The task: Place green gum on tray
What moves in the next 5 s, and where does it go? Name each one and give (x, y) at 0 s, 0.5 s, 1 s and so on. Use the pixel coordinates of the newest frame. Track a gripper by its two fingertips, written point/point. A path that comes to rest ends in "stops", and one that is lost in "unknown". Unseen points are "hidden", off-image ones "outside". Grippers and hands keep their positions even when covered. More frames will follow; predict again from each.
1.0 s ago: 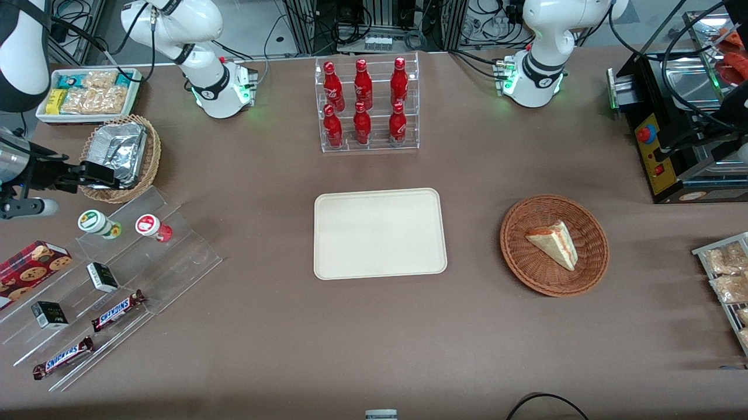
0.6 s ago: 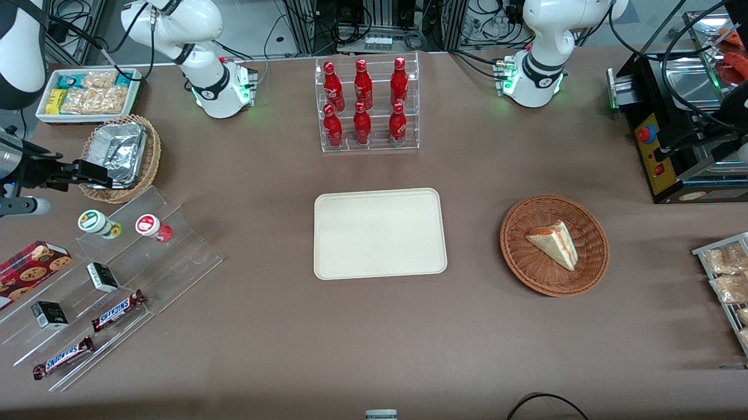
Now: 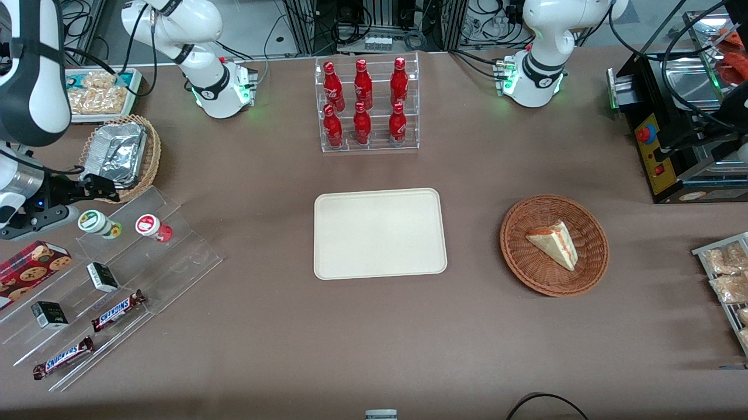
green gum bottle with white lid: (99, 224) (99, 224) (99, 224) (99, 224) (100, 224) (135, 225) (200, 223) (267, 222) hidden hidden hidden
gripper: (80, 213)/(117, 199) (71, 230)/(103, 206) (74, 235)/(105, 211) (86, 235)/(115, 212) (93, 232)/(110, 218) (110, 233)/(128, 218) (192, 229)/(211, 218) (276, 227)/(296, 221) (329, 228)/(349, 227) (354, 226)/(373, 226) (364, 226)/(382, 225)

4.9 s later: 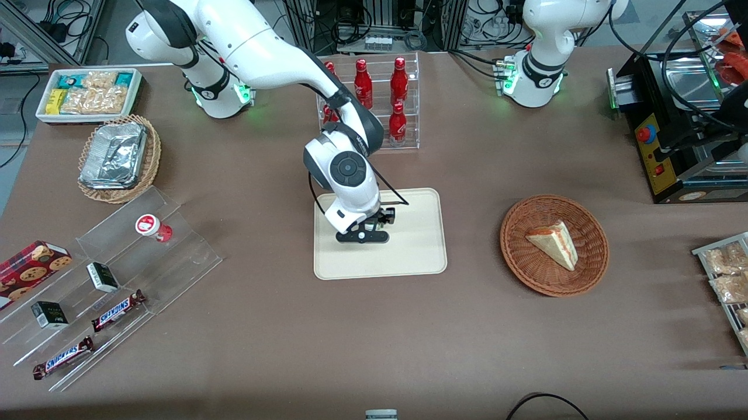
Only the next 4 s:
gripper: (363, 225)/(382, 225) (369, 227)/(387, 226) (365, 231)/(392, 229) (362, 233)/(392, 230) (364, 234)/(394, 231) (352, 233)/(384, 229) (293, 244)/(327, 235) (230, 250)/(266, 242) (145, 254)/(181, 251)

